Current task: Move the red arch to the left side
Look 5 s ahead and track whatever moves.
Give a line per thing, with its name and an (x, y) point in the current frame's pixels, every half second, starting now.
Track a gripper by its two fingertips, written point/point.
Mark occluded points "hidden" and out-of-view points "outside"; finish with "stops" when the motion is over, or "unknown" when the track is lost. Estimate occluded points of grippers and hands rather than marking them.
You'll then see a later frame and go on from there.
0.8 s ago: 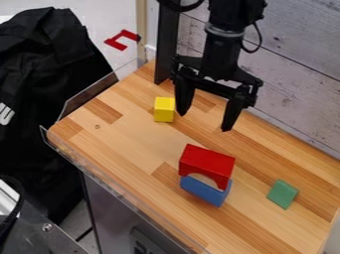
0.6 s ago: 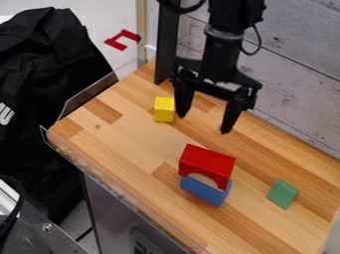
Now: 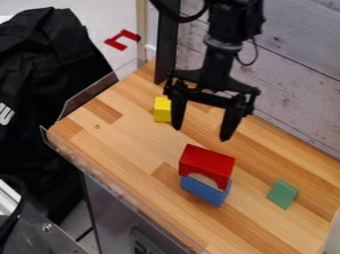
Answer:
red arch block: (207, 165) (207, 165) (207, 165) (207, 165) (207, 165) (207, 165) (207, 165) (207, 165) (209, 161) (220, 142) (234, 112)
black robot gripper: (177, 129)/(224, 141) (201, 144)/(241, 138) (208, 152)/(237, 131) (211, 155)/(235, 131) (203, 165)/(225, 139) (204, 173)/(223, 147) (203, 178)/(220, 154) (200, 175)/(215, 156) (203, 170)/(215, 153) (214, 148)/(225, 133) (227, 116)/(239, 103)

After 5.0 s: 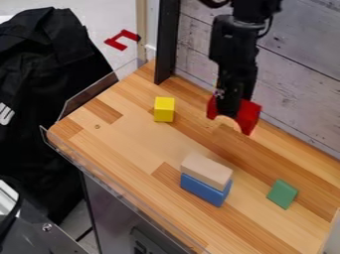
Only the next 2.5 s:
red arch block: (234, 112) (207, 117) (193, 122) (198, 127) (202, 132) (206, 136)
black robot gripper: (227, 116)/(239, 103) (202, 120)/(212, 108) (188, 125)/(197, 113) (191, 131)/(202, 119) (195, 137)/(207, 124) (198, 142)/(211, 128)

